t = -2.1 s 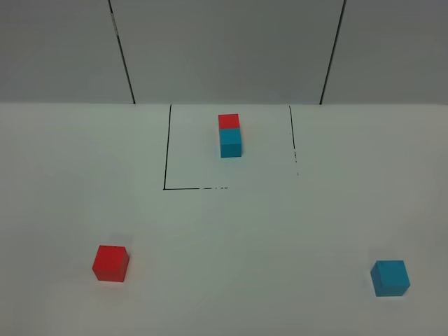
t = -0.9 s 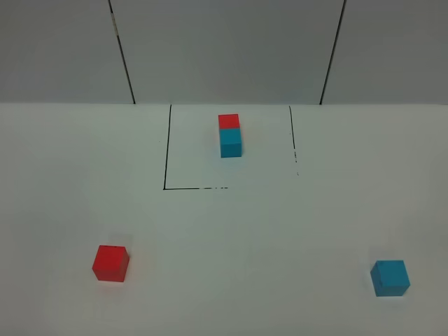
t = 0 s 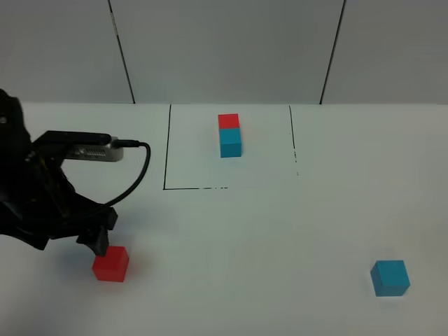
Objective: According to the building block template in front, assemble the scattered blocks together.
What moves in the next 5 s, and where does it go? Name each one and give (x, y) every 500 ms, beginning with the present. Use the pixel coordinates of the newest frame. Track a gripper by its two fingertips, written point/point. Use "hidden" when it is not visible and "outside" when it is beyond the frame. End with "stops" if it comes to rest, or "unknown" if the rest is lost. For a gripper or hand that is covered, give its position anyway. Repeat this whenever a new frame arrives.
red cube: (111, 263) (111, 263) (111, 263) (111, 263) (110, 264) (116, 252) (142, 209) (200, 218) (226, 213) (230, 223) (231, 223)
left gripper: (41, 249)/(102, 255) (68, 253)/(123, 259) (83, 257)/(137, 263) (81, 264)/(135, 269) (87, 267)/(130, 273) (101, 254)/(130, 262) (134, 205)/(150, 222) (200, 214)/(196, 241) (225, 208)/(221, 237) (231, 216)/(226, 248) (232, 212)/(225, 251)

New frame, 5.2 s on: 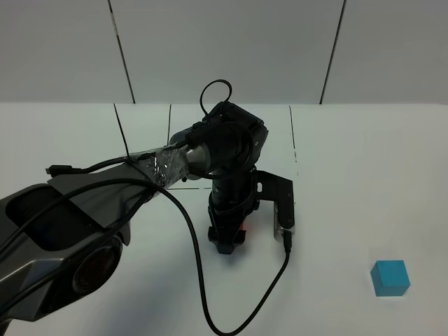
left gripper: (233, 209)/(225, 252) (150, 193)/(160, 223) (67, 176)/(95, 193) (0, 162)/(43, 170) outside outside outside outside outside outside outside

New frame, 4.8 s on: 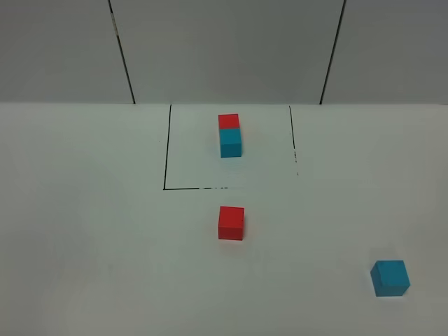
blue cube: (390, 278) (390, 278) (390, 278) (390, 278) (390, 278) (390, 278) (390, 278) (390, 278) (383, 269) (357, 230) (330, 191)
right gripper: outside outside outside outside outside (354, 269)/(422, 271) (354, 275)/(421, 277) (354, 286)/(420, 288) (371, 286)/(399, 282) (352, 254)/(370, 236) (334, 223)/(341, 190)

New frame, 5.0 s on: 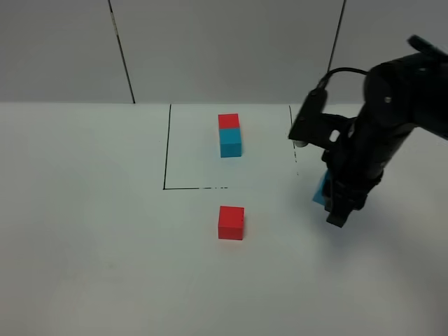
blue cube: (330, 191) (291, 208) (276, 222) (262, 226) (260, 226) (258, 225) stops
right gripper: (334, 223)/(341, 190) (292, 233)/(293, 205) (277, 246)/(277, 218) (263, 253)/(264, 223) (263, 253)/(263, 223) (264, 252)/(262, 222) (264, 252)/(261, 222) (264, 252)/(261, 222) (265, 248)/(260, 215) (265, 242)/(260, 204) (276, 215)/(282, 180)

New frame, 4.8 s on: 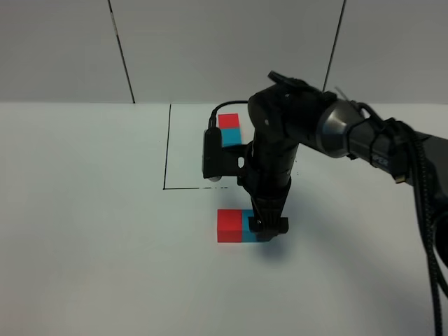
blue cube: (255, 225) (255, 225) (255, 225) (255, 225) (255, 225) (255, 225) (255, 225) (255, 226) (256, 227) (256, 229) (246, 234)
right gripper: (265, 239)/(260, 199) (288, 190)/(306, 160) (370, 170)/(392, 188) (361, 178)/(388, 191) (304, 204)/(315, 186) (253, 235)/(253, 194) (242, 253)/(243, 208) (241, 252)/(247, 214) (240, 242)/(257, 217) (240, 232)/(266, 220) (230, 233)/(260, 229)

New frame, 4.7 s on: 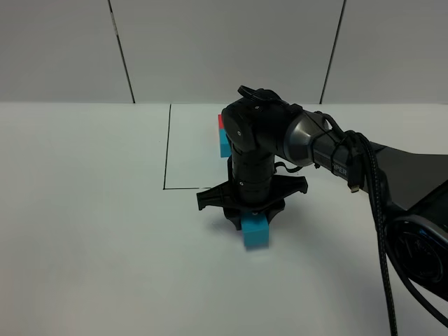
blue cube: (255, 229) (239, 237) (231, 242) stops
right gripper: (238, 228)/(269, 222) (223, 237)/(253, 235) (216, 242)/(246, 242) (207, 245)/(253, 242) (213, 220)/(277, 217) (260, 138)/(324, 142) outside outside outside outside outside

